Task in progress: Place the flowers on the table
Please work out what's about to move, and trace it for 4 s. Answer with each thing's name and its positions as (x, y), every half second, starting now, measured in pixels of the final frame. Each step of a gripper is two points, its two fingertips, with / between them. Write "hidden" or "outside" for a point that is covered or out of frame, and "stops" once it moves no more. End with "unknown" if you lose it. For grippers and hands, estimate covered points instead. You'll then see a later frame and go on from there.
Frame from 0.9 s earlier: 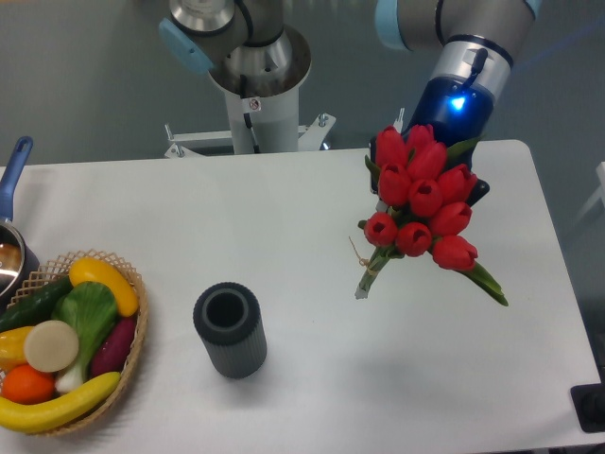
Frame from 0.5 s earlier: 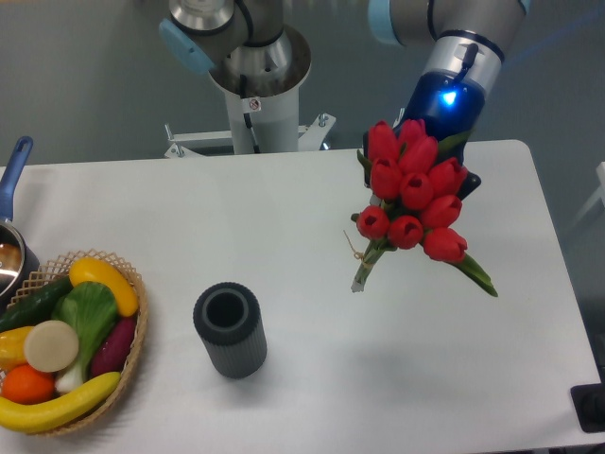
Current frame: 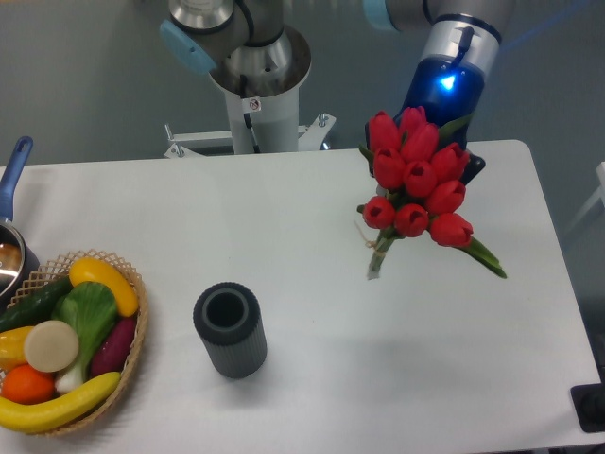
red tulip bouquet: (420, 186) (411, 211) (404, 238) (404, 263) (389, 286) (385, 297) (383, 306) stops
gripper: (408, 230)/(379, 218) (432, 219)/(404, 214) (425, 250)/(401, 246) (431, 258)/(410, 252) (405, 282)/(388, 273) (399, 295)/(382, 285) (408, 304)/(369, 280) (427, 284)/(382, 263) (450, 236)/(396, 221)

